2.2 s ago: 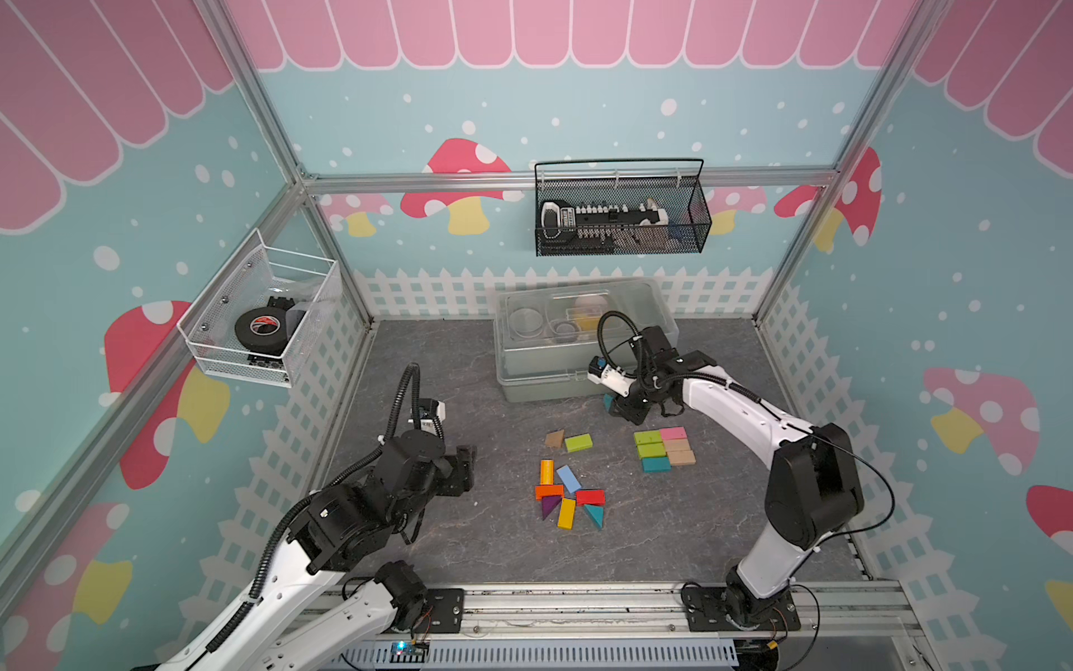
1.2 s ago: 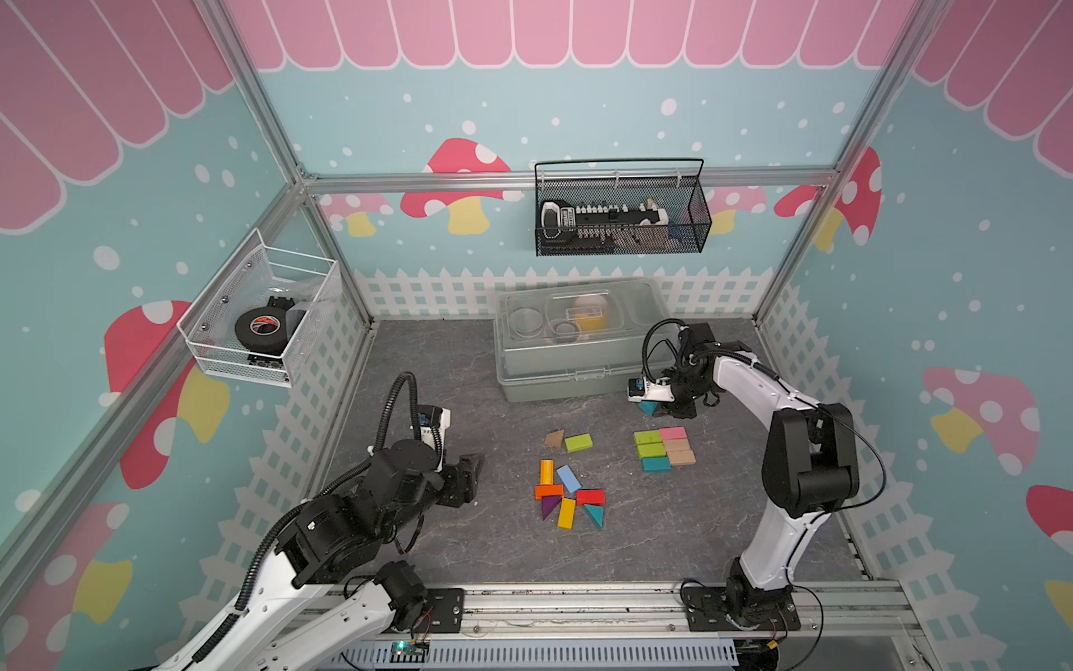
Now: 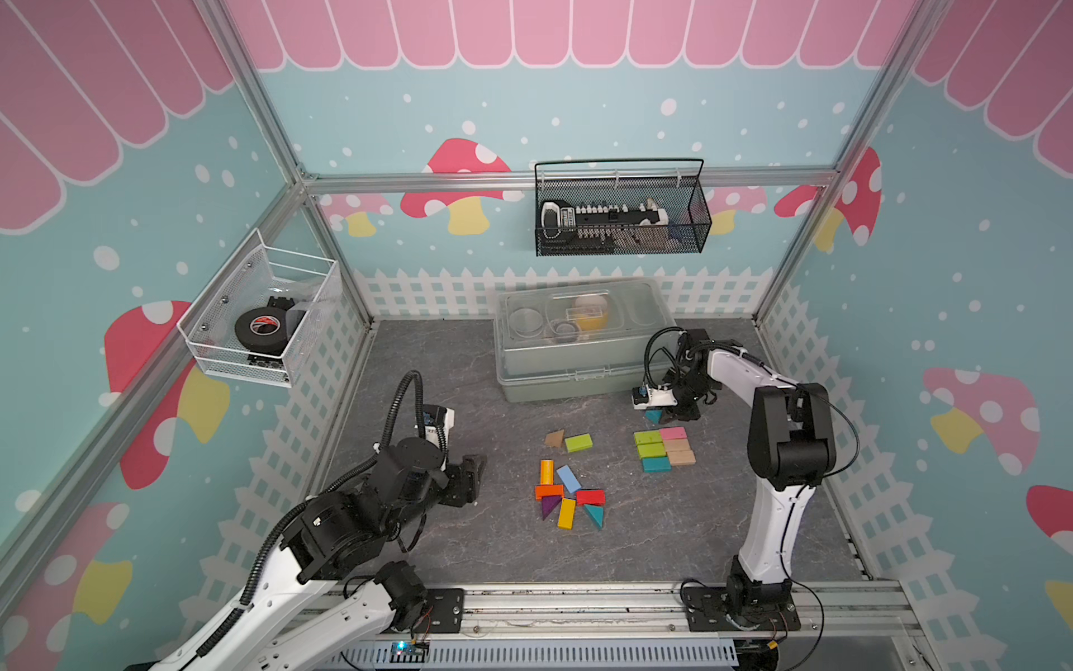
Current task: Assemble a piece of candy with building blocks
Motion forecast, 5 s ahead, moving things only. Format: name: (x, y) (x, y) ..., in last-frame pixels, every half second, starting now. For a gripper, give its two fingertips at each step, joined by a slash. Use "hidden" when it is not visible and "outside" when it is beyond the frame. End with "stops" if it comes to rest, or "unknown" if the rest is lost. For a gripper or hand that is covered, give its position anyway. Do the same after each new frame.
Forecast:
robot's right gripper: (662, 422)/(660, 414) (662, 424)/(660, 416) (663, 426)/(660, 417) (662, 428)/(659, 415) (660, 427)/(657, 413) (652, 415)/(656, 394) (631, 423)/(649, 418) (594, 491)/(617, 479) (588, 515)/(608, 501) stops

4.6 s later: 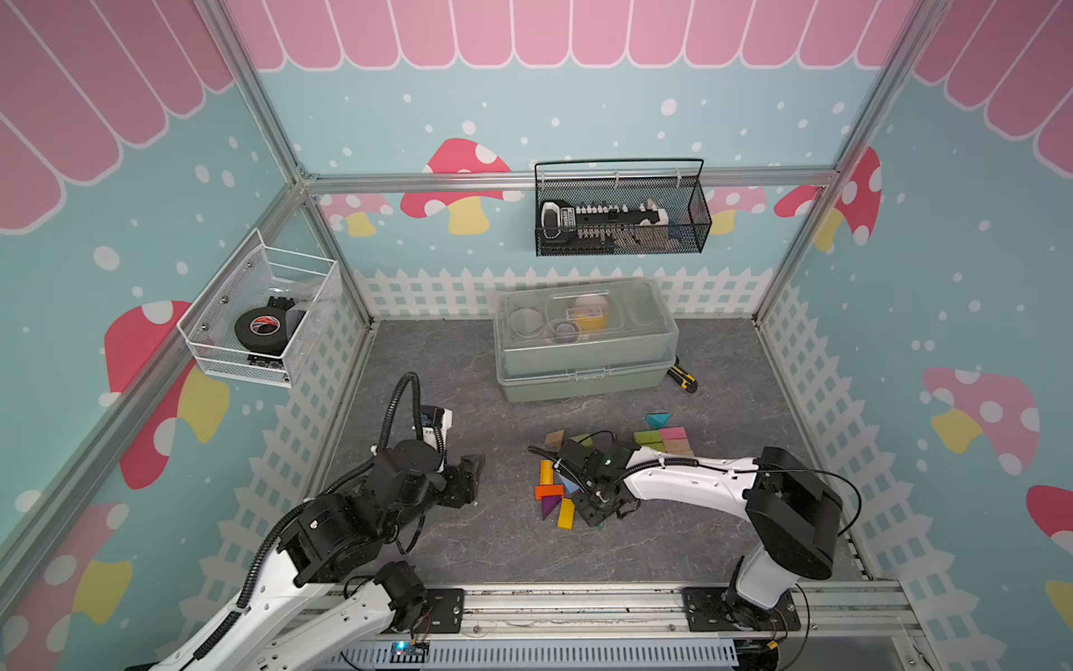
robot's right gripper: (589, 511)/(603, 501) (591, 514)/(604, 504) (594, 512)/(603, 505) (606, 467)/(612, 458) (654, 483)/(654, 472) (669, 489)/(667, 479) (670, 492)/(668, 481) (671, 490)/(668, 480) (669, 483)/(667, 473) stops

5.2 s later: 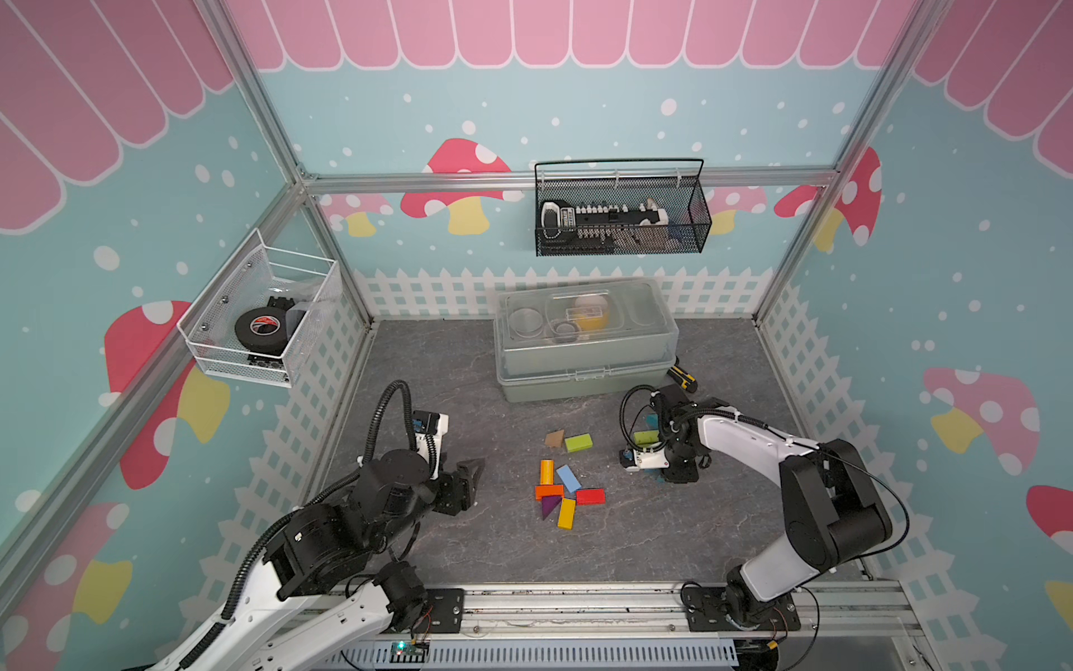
robot's left gripper: (449, 456)/(483, 463) (449, 457)/(484, 464) (450, 457)/(484, 464) (450, 457)/(484, 465) (450, 457)/(484, 465) (448, 456)/(483, 464) (447, 456)/(482, 464) (447, 456)/(482, 464) (447, 456)/(482, 464) (460, 456)/(495, 463) (471, 464)/(505, 465)
robot's right gripper: (668, 479)/(667, 469) (668, 479)/(667, 469) (669, 480)/(667, 469) (669, 482)/(667, 469) (669, 478)/(668, 464) (673, 486)/(671, 462) (674, 479)/(672, 454) (676, 478)/(673, 453) (673, 472)/(673, 446) (622, 437)/(635, 410) (583, 455)/(587, 425)

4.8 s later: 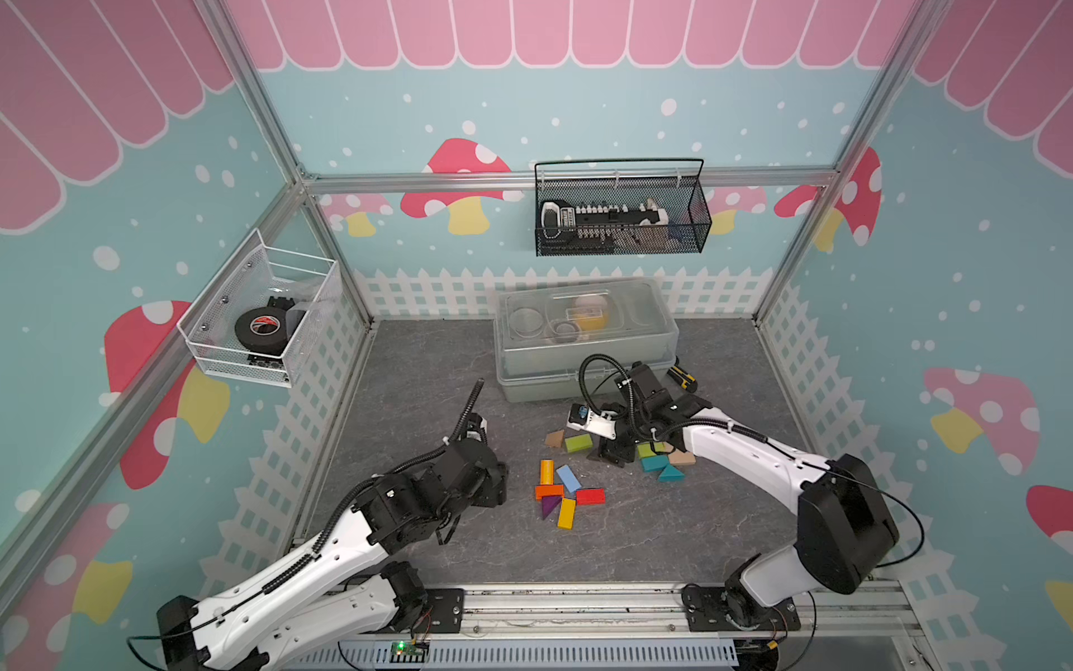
lime green rectangular block: (578, 443) (578, 443) (575, 445) (567, 448) (546, 446) (540, 446) (540, 446) hidden hidden hidden hidden
robot's left gripper: (473, 466)/(508, 469) (469, 466)/(502, 466) (470, 467)/(504, 467) (471, 467)/(504, 466) (471, 468)/(504, 467) (471, 468)/(504, 467) (476, 472)/(509, 471) (532, 464)/(560, 466) (539, 467)/(563, 468) (536, 472)/(556, 472) (537, 473)/(550, 473)
robot's right gripper: (590, 456)/(595, 425) (579, 451)/(580, 423) (579, 452)/(579, 431) (569, 453)/(569, 444) (546, 450)/(546, 440) (540, 455)/(539, 439) (557, 441)/(563, 421) (601, 454)/(616, 441) stops

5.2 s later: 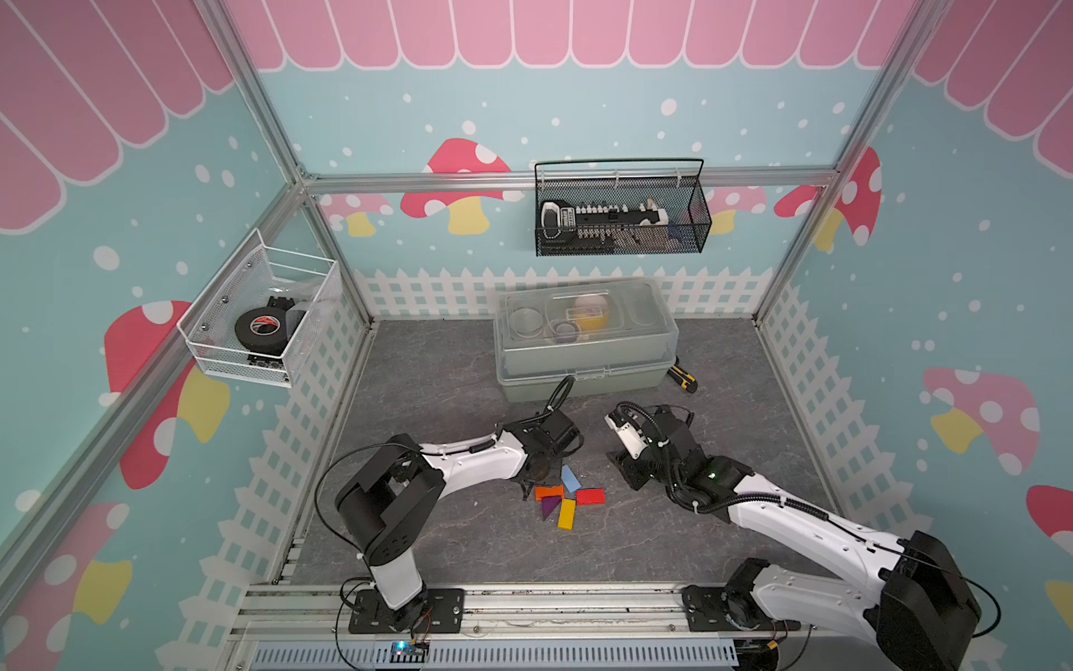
light blue rectangular block: (568, 480) (568, 480) (568, 480) (568, 480) (568, 480) (568, 480) (568, 480) (568, 480) (568, 480) hidden (573, 432)
robot's left gripper: (537, 472)/(547, 474) (530, 450)/(540, 457) (534, 464)/(536, 474) (542, 458)/(542, 468) (543, 462)/(544, 474) (543, 452)/(544, 474) (500, 418)/(517, 442) (476, 445)/(501, 462) stops
robot's right gripper: (608, 454)/(623, 442) (610, 456)/(626, 444) (612, 455)/(628, 442) (612, 454)/(627, 441) (612, 454)/(627, 441) (610, 456)/(626, 443) (583, 460)/(598, 448) (557, 475)/(572, 463) (565, 481)/(576, 472) (566, 476)/(572, 469) (575, 435)/(578, 426)

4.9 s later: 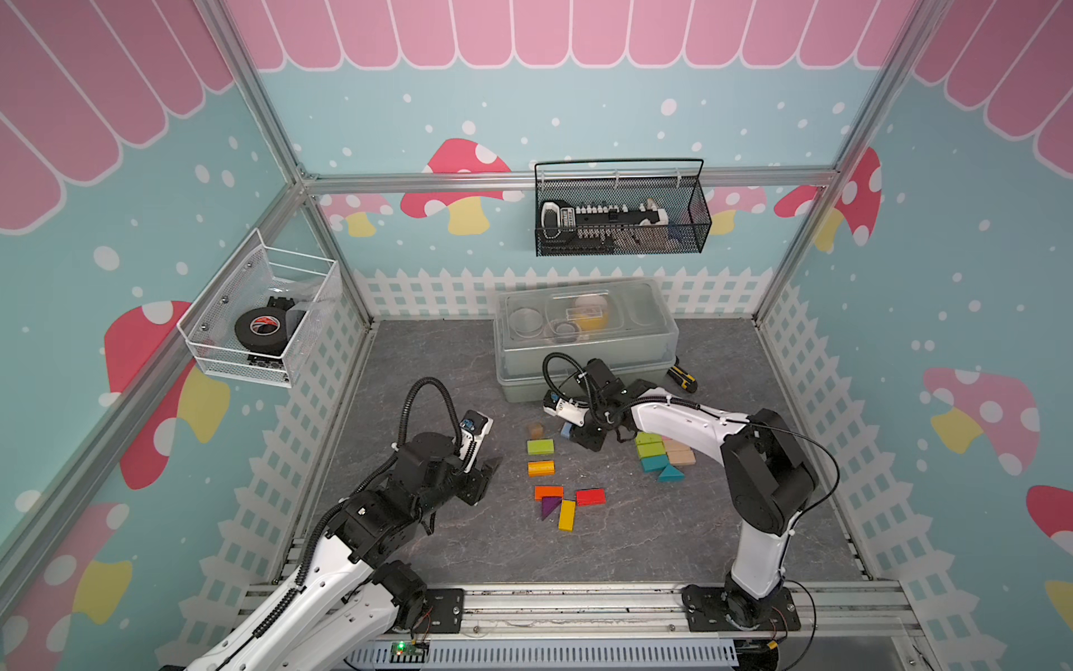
robot's right gripper: (573, 438)/(576, 430) (576, 446)/(576, 437) (571, 449)/(570, 440) (568, 450)/(567, 442) (568, 452)/(566, 439) (568, 456)/(566, 436) (575, 446)/(576, 422) (590, 494)/(589, 469) (592, 508)/(591, 487) (584, 494)/(583, 480) (568, 477)/(567, 463)

